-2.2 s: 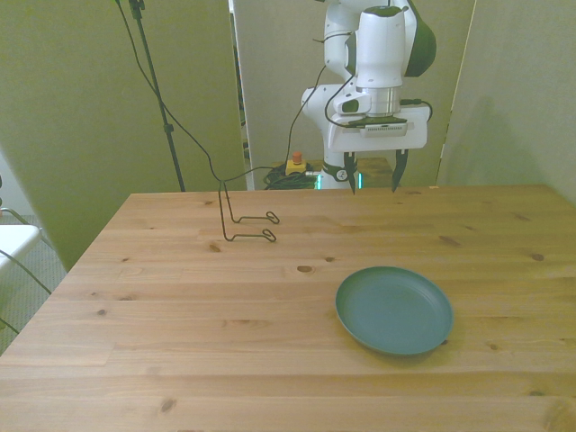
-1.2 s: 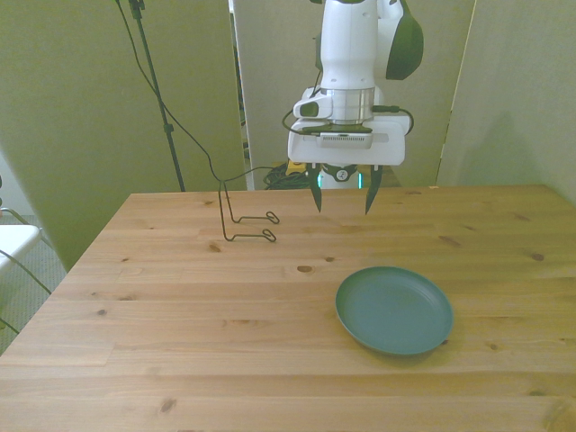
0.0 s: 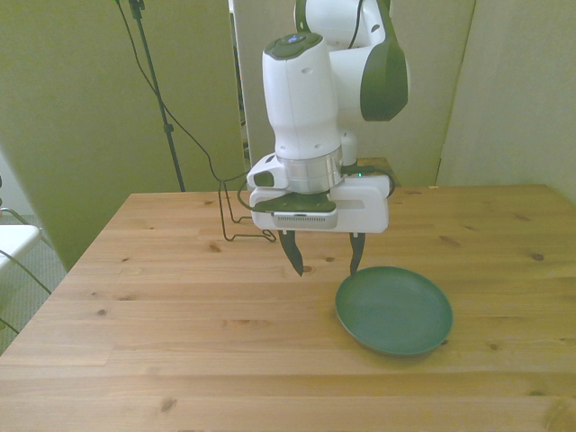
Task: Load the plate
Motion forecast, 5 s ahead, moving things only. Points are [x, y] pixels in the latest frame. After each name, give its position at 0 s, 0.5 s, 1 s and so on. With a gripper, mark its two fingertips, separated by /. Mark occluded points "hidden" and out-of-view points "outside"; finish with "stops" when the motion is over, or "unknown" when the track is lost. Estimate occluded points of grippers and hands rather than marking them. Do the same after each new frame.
green plate: [394, 311] [394, 311] [394, 311] [394, 311] [395, 311] [395, 311] [403, 312] [409, 274] [397, 210] [342, 178] [301, 171]
robot gripper: [301, 276]/[352, 277] [303, 296]/[351, 297] [315, 308]/[364, 305] [321, 310]/[366, 305] [330, 310]/[359, 307] [338, 311]/[353, 309] [345, 311]/[349, 310] [353, 265]/[356, 264] [346, 197]/[349, 195] [301, 157]/[306, 156] [264, 145]/[269, 144]

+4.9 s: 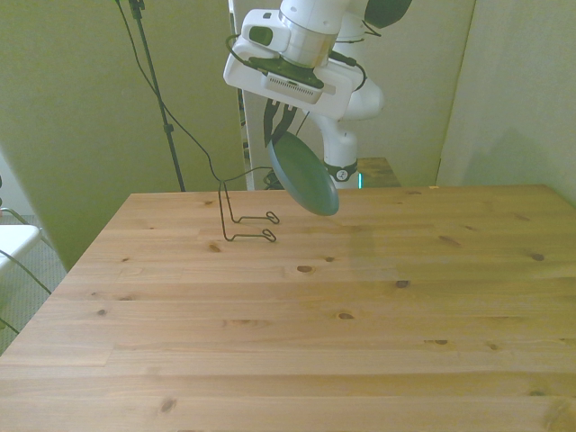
green plate: [304, 173] [287, 162] [255, 165] [239, 178] [240, 189] [240, 193] stops
robot gripper: [266, 148]/[272, 147] [253, 136]/[258, 134] [225, 137]/[231, 136] [210, 149]/[216, 148] [212, 160]/[218, 159] [213, 166]/[218, 165] stops

